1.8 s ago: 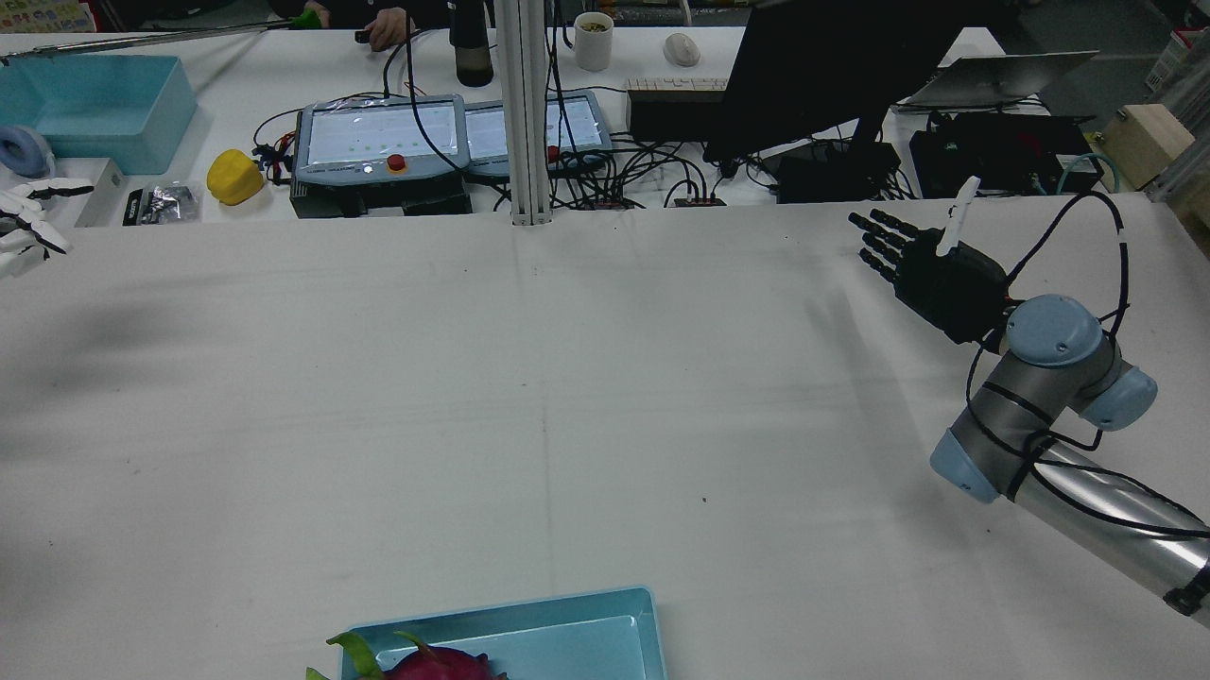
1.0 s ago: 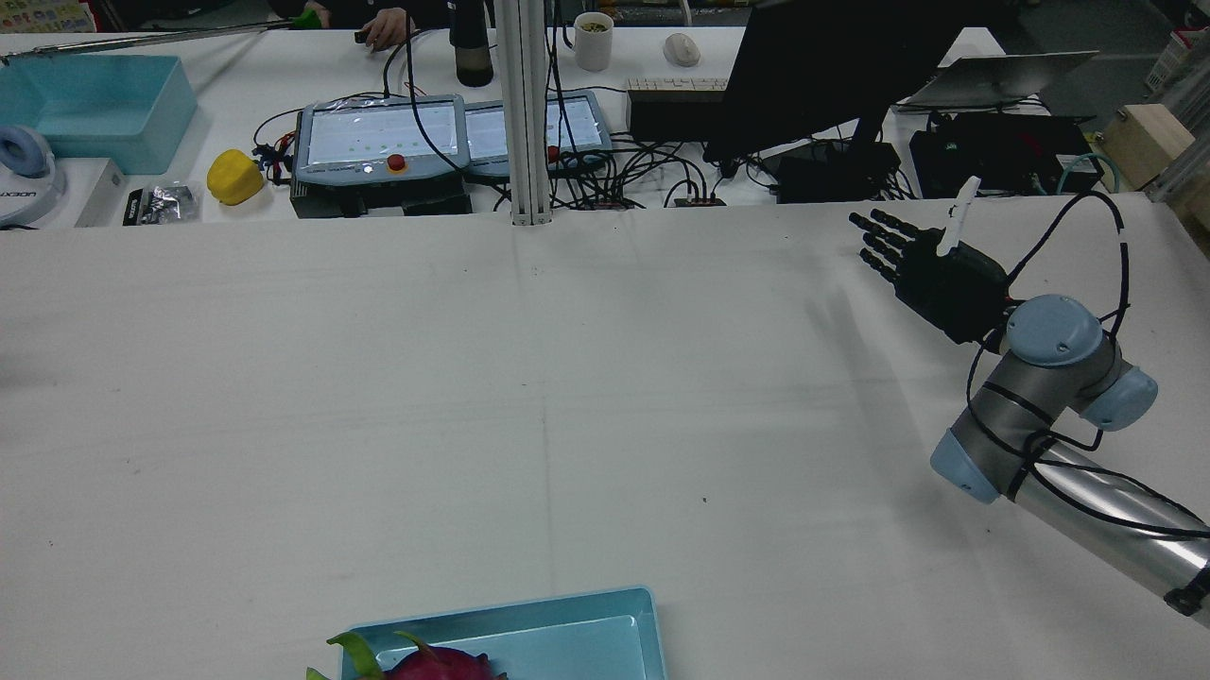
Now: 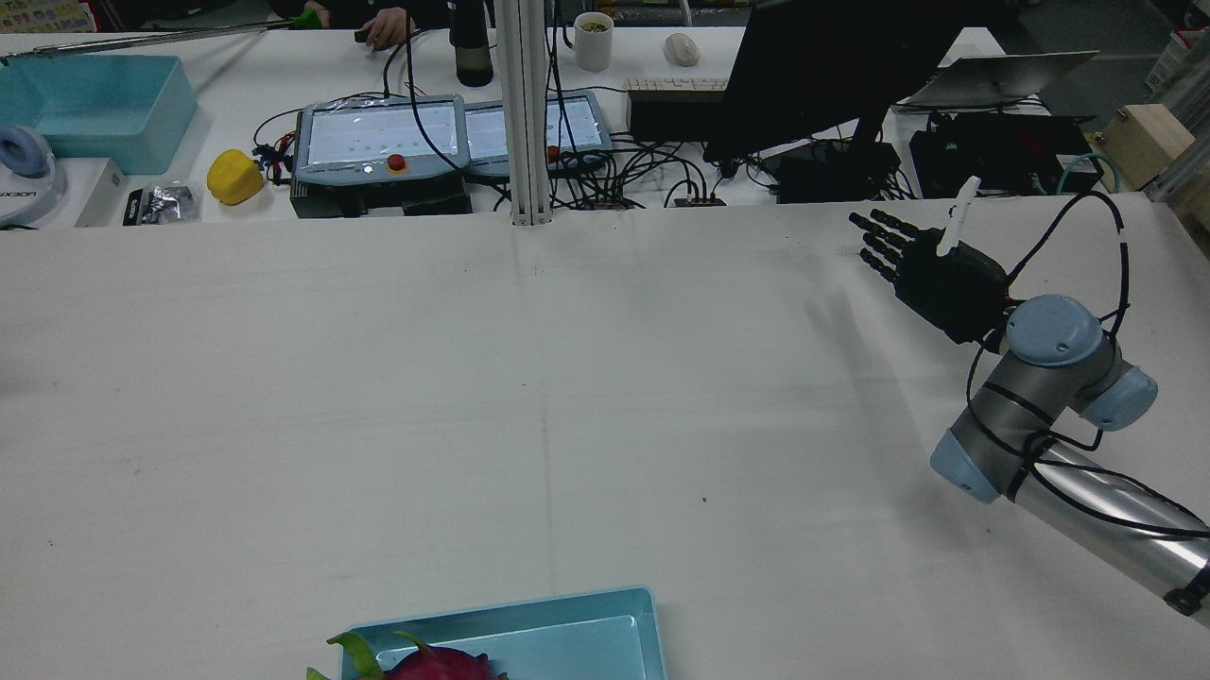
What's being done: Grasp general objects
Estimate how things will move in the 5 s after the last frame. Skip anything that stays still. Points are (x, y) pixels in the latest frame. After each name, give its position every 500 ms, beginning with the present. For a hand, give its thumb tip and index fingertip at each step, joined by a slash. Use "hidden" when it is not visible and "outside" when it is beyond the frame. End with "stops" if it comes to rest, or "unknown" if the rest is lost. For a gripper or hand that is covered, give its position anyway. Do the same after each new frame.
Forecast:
pink dragon fruit: (431, 672) (431, 672) (431, 672) (353, 619) (216, 525) (78, 431) (49, 411) (88, 397) (96, 387) stops
reacher tool with green handle: (132, 40) (186, 144) (240, 248) (229, 272) (171, 236) (112, 200) (153, 228) hidden hidden hidden hidden
human hand on the left: (325, 25)/(306, 26) (308, 33)/(284, 42) (291, 42)/(261, 58) (271, 42)/(239, 58) (248, 37)/(217, 47) (226, 31)/(195, 35) (236, 37)/(203, 53) outside outside outside outside

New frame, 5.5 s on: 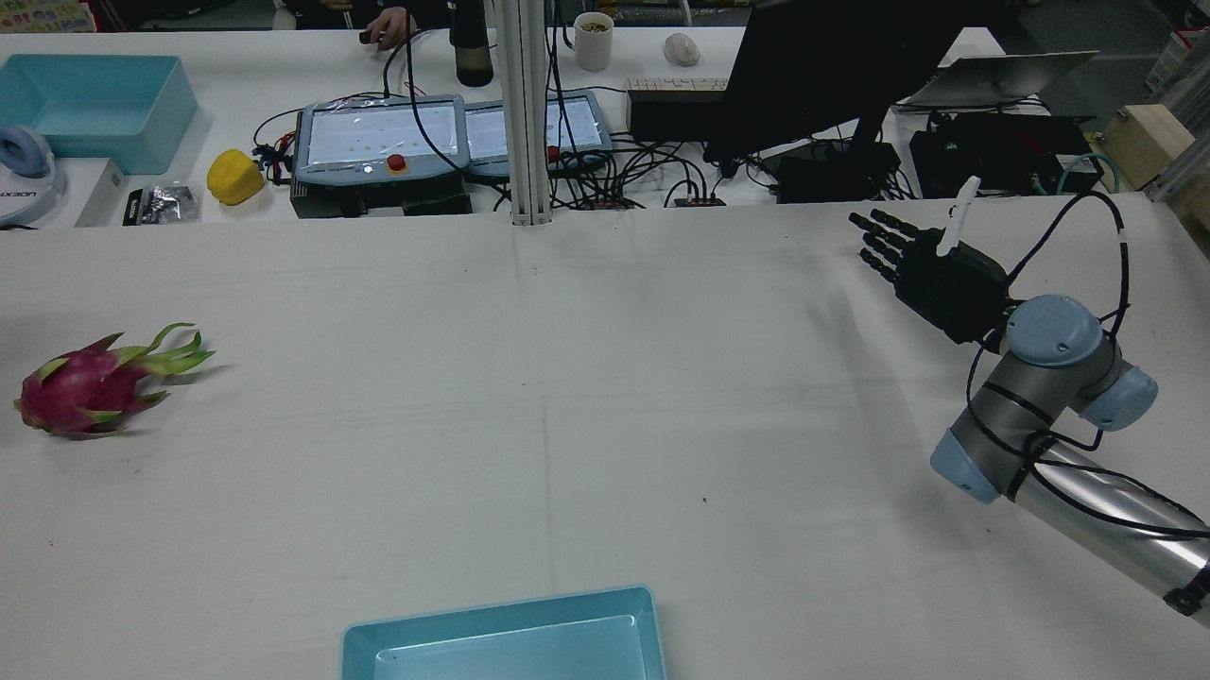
left robot hand: outside outside outside (91, 361)/(115, 236) (85, 354)/(128, 242) (105, 371)/(149, 262) (145, 397)/(184, 284) (192, 427)/(224, 302) (175, 441)/(206, 305) (147, 444)/(174, 302) (120, 424)/(152, 297)

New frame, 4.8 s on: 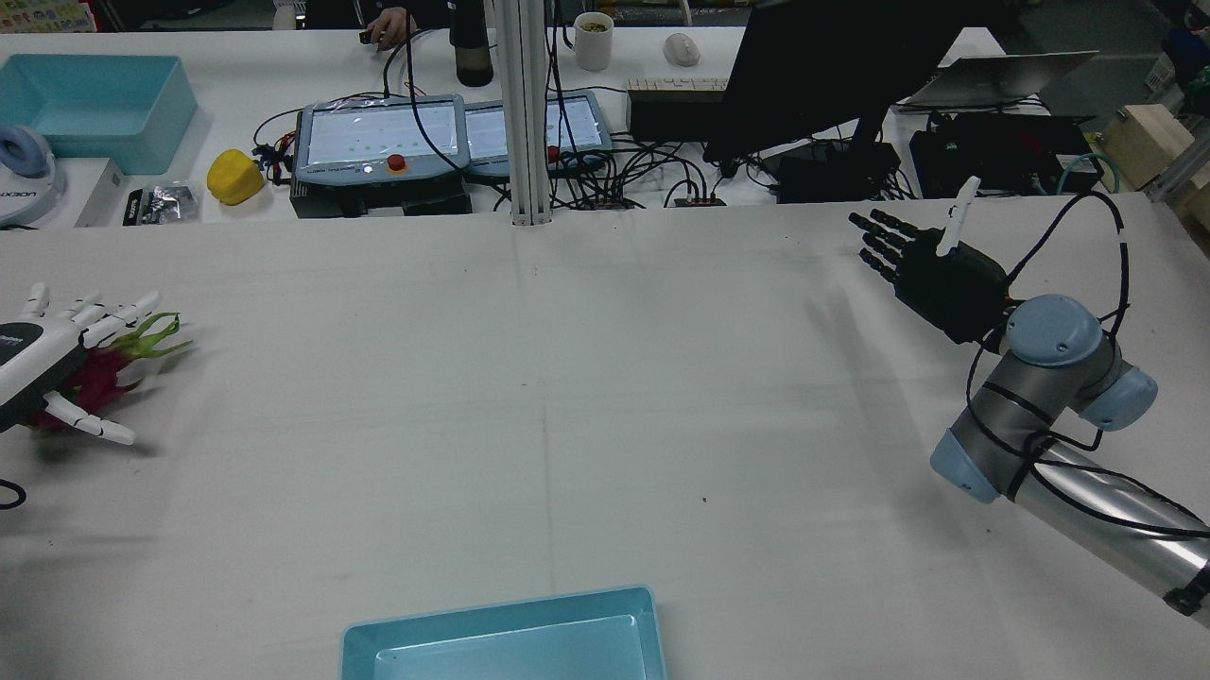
pink dragon fruit: (79, 382) (73, 383) (69, 390) (77, 384) (102, 375) (152, 376) (165, 414) (260, 500) (469, 581) (475, 603) (504, 631)
left robot hand: (132, 440)/(157, 297) (107, 407)/(148, 298) (101, 407)/(151, 322) (109, 405)/(168, 318) (130, 403)/(186, 320) (167, 411)/(185, 347) (168, 438)/(169, 368) (258, 519)/(242, 450) (467, 596)/(459, 526) (462, 617)/(464, 550) (431, 631)/(504, 552)
human hand on the left: outside outside outside (356, 17)/(349, 25) (348, 11)/(342, 21) outside outside outside outside (307, 14)/(282, 19) (310, 17)/(285, 23)

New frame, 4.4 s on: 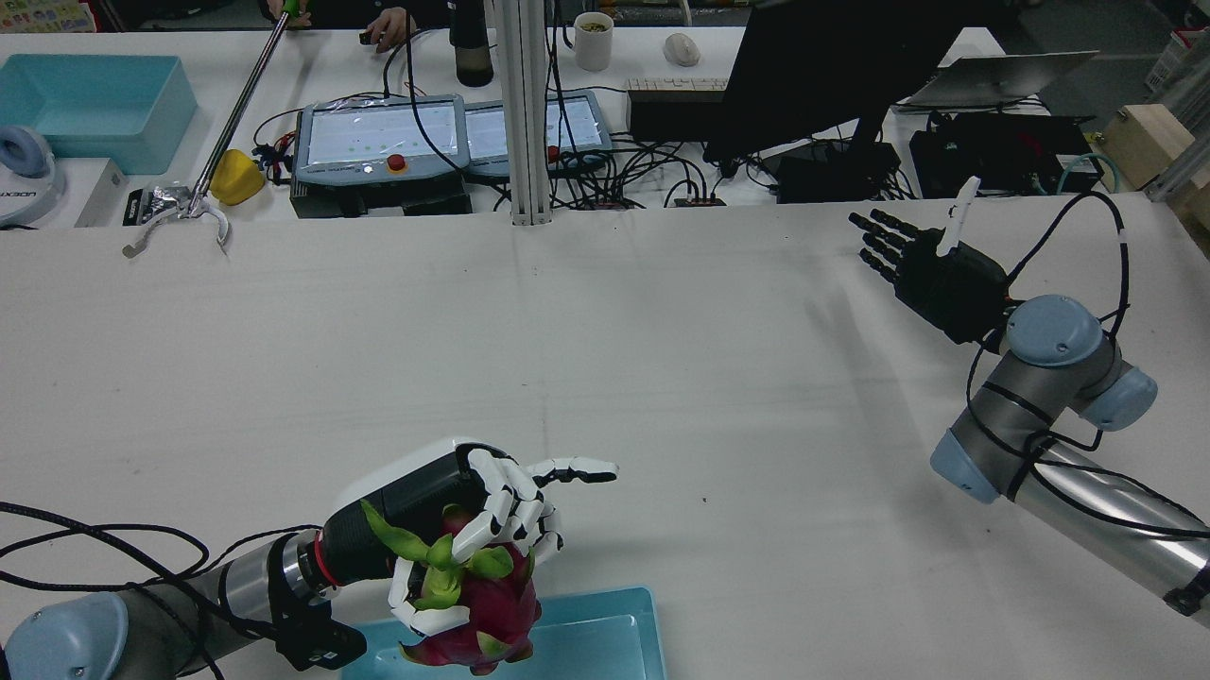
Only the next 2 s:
pink dragon fruit: (473, 601) (501, 628) (529, 655) (524, 665) (518, 667)
left robot hand: (465, 616)/(459, 550) (435, 629)/(500, 551) (404, 643)/(541, 553) (323, 502)/(400, 445) (281, 346)/(281, 308)

